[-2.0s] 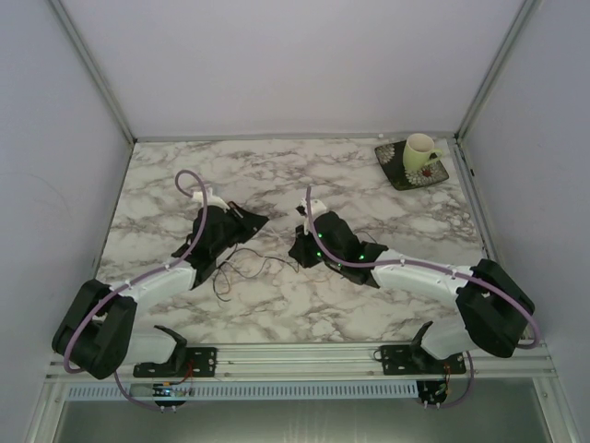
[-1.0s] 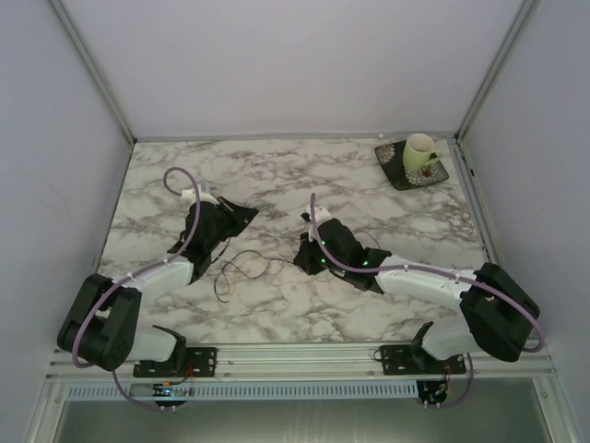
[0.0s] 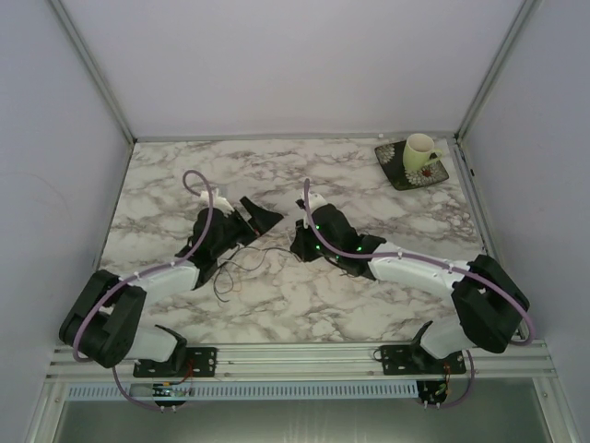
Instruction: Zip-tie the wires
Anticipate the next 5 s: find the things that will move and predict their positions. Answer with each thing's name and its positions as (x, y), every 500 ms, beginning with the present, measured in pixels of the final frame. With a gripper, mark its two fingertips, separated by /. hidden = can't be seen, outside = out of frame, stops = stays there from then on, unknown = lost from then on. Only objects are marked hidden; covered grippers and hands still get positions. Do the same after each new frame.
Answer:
bundle of thin wires: (287, 257) (287, 256) (287, 256) (289, 255) (289, 253) (289, 251) (289, 251) (297, 249) (304, 247) (310, 246) (320, 246)
white zip tie: (286, 230) (283, 226) (281, 225) (280, 225) (281, 224) (281, 222) (282, 222) (278, 221) (276, 220) stops
robot's left gripper: (266, 226)/(281, 215) (287, 226)/(289, 225) (288, 224)/(288, 224) (287, 223)/(288, 223) (289, 223)/(289, 223) (290, 220)/(290, 219) (291, 219)/(292, 219) (287, 218)/(287, 217) (282, 218)/(282, 217) (280, 217)/(280, 217) (277, 219)/(277, 219)
robot's right gripper: (292, 247)/(293, 246) (290, 244)/(291, 244) (298, 250)/(309, 245) (298, 269)/(314, 250) (282, 262)/(295, 238) (282, 258)/(290, 242) (284, 250)/(285, 247) (296, 245)/(296, 244) (312, 248)/(313, 248) (320, 249)/(320, 249) (335, 244)/(335, 244)

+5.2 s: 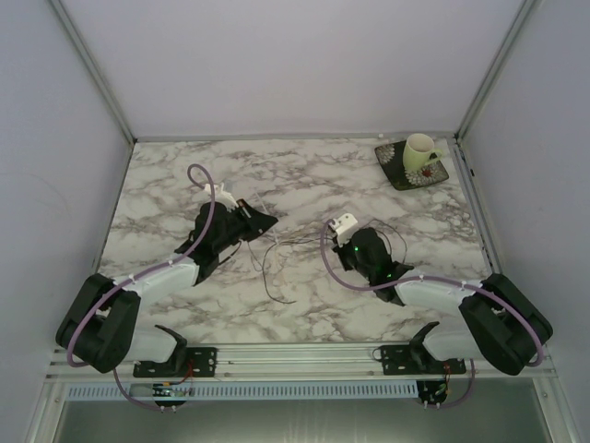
bundle of thin wires: (324, 246) (324, 249) (324, 252) (325, 252) (325, 252) (325, 252) (325, 252) (326, 250) (328, 247) (334, 248) (337, 247)
robot's right gripper: (338, 246)/(338, 246) (327, 250)/(340, 239) (317, 237)/(332, 223) (293, 263)/(297, 255) (280, 271)/(282, 264) (281, 265)/(284, 259) (283, 260)/(287, 251) (280, 254)/(285, 244) (279, 243)/(282, 239) (295, 246)/(296, 245) (309, 251)/(310, 251)

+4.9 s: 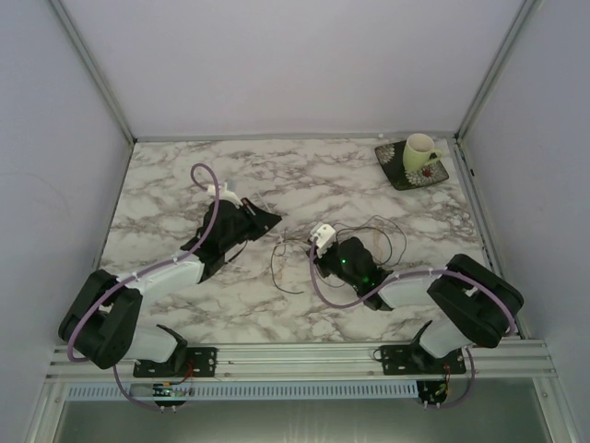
robot's right gripper: (306, 252)/(306, 252) (323, 248)/(324, 248) (333, 250)/(333, 250) (330, 254)/(330, 254) (320, 254)/(329, 247) (327, 250)/(342, 238) (290, 228)/(304, 217) (275, 235)/(282, 230) (275, 236)/(276, 235) (278, 238)/(279, 238) (281, 239)/(283, 238)

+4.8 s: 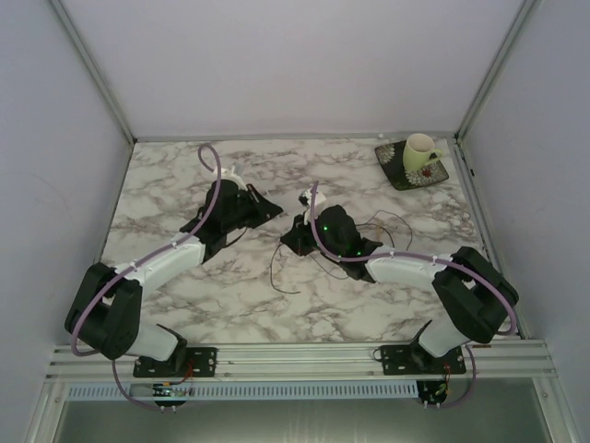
bundle of thin wires: (336, 248) (336, 248) (327, 245) (319, 242) (314, 241) stops
white zip tie: (280, 221) (278, 221) (263, 225) (251, 224) (248, 222) stops
robot's left gripper: (280, 208)/(281, 207) (277, 204)/(278, 204) (256, 199)/(257, 199) (247, 200)/(247, 200) (244, 200)/(244, 199) (237, 198)/(238, 198) (231, 208)/(232, 208) (230, 205)/(230, 205) (219, 207)/(234, 195) (198, 207)/(220, 188) (176, 223)/(200, 207)
robot's right gripper: (281, 239)/(282, 239) (279, 239)/(283, 236) (298, 223)/(315, 215) (305, 242)/(327, 221) (261, 244)/(271, 215) (259, 232)/(274, 208) (270, 234)/(287, 211) (286, 231)/(307, 211) (301, 215)/(326, 198) (345, 194)/(375, 187) (406, 213)/(439, 220)

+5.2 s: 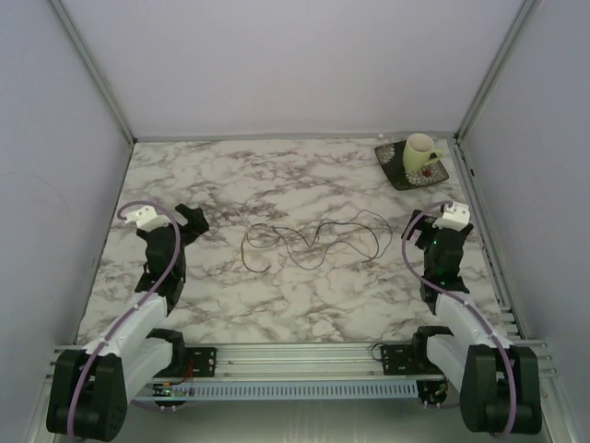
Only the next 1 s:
robot's left gripper: (172, 223)/(199, 208) (164, 230)/(194, 217) (172, 231)/(203, 225)

